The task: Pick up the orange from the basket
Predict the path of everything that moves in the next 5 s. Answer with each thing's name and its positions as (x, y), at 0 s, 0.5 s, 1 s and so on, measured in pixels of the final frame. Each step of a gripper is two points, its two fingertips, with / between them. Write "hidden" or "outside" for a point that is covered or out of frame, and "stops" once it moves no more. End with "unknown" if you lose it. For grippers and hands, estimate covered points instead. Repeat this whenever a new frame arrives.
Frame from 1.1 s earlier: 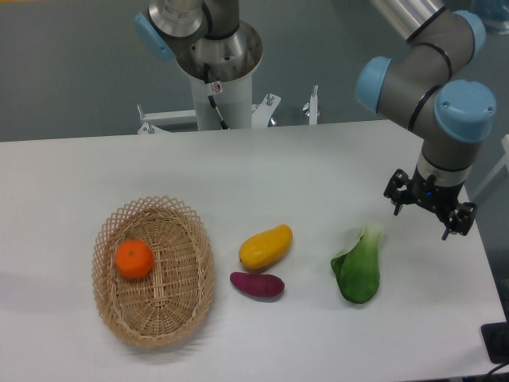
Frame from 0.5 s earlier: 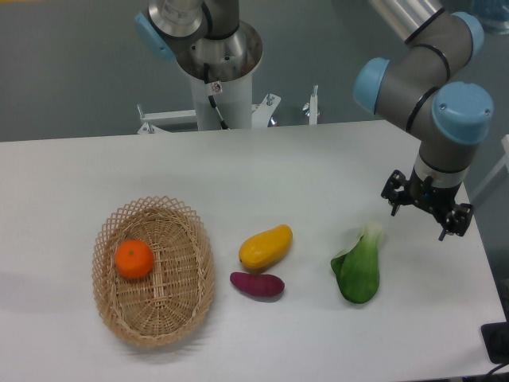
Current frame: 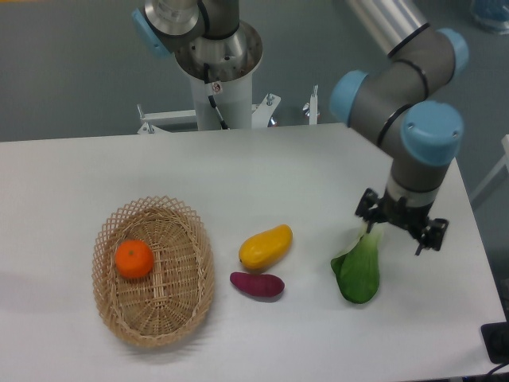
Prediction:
orange: (134, 259) (134, 259) (134, 259) (134, 259) (134, 259) (134, 259) (134, 259) (134, 259) (134, 259) (175, 258) (251, 254)
gripper: (421, 247)/(375, 227) (382, 277)/(333, 264) (343, 288)/(292, 279) (277, 282)/(230, 268) (217, 288)/(176, 267) (161, 285)/(135, 252) (138, 272)/(119, 237) (137, 274)/(119, 238) (137, 275)/(122, 245) (141, 273)/(129, 252) (235, 278)/(218, 257)

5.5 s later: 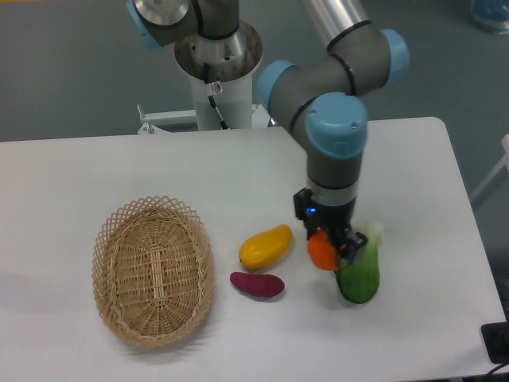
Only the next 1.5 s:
orange: (326, 251) (360, 239) (373, 234) (378, 231)
gripper: (335, 262)/(313, 243) (372, 250)/(351, 230) (384, 245)/(363, 225) (389, 242)/(368, 223)

